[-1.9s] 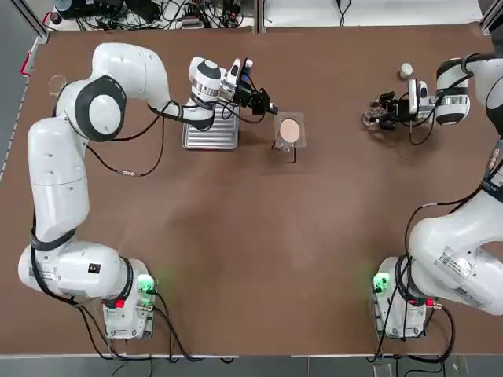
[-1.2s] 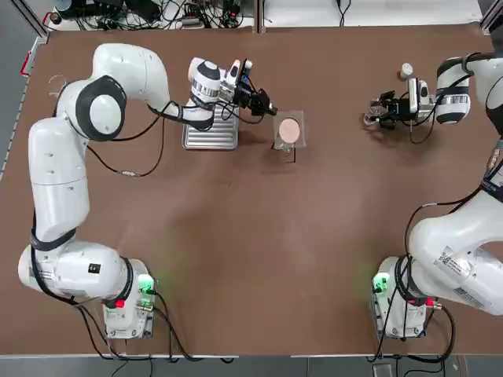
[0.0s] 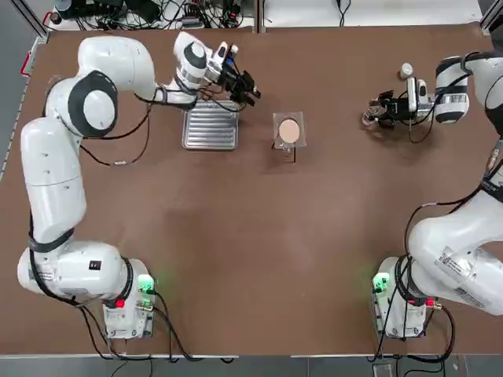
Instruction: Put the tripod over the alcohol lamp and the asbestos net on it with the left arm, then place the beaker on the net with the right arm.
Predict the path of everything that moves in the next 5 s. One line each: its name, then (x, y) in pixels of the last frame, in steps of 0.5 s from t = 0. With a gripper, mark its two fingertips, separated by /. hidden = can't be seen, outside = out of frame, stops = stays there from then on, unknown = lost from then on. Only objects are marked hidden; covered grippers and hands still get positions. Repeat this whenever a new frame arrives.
clear glass beaker: (371, 114) (361, 104) (349, 95) (328, 93) (309, 95) (295, 108) (291, 116) (291, 121) stops
left gripper: (260, 97)/(253, 105) (216, 91)/(207, 98) (178, 83)/(165, 88) (159, 64)/(139, 69) (142, 47)/(117, 51) (136, 36)/(109, 41) (133, 30)/(106, 36) (129, 24)/(104, 30) (122, 18)/(96, 25) outside outside
right gripper: (369, 103)/(368, 119) (359, 94)/(358, 109) (346, 87)/(345, 102) (325, 84)/(324, 100) (305, 85)/(305, 102) (291, 99)/(291, 117) (287, 107)/(287, 125) (287, 112)/(287, 130) (286, 114)/(287, 132) (287, 112)/(287, 133) (288, 109)/(288, 134)

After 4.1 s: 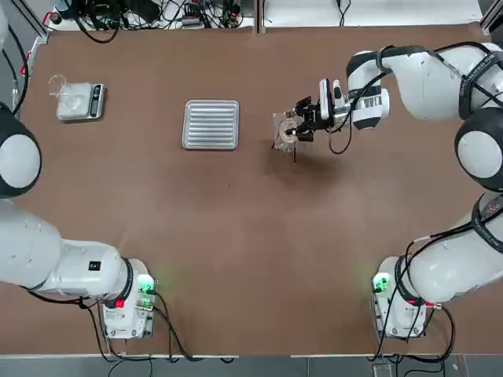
right gripper: (286, 114)/(287, 132) (287, 111)/(287, 133) (289, 109)/(289, 135) (292, 109)/(291, 136) (296, 107)/(296, 133) (310, 91)/(308, 117) (331, 65)/(329, 90) (351, 38)/(347, 62) (362, 14)/(355, 36) (369, 0)/(362, 13) outside

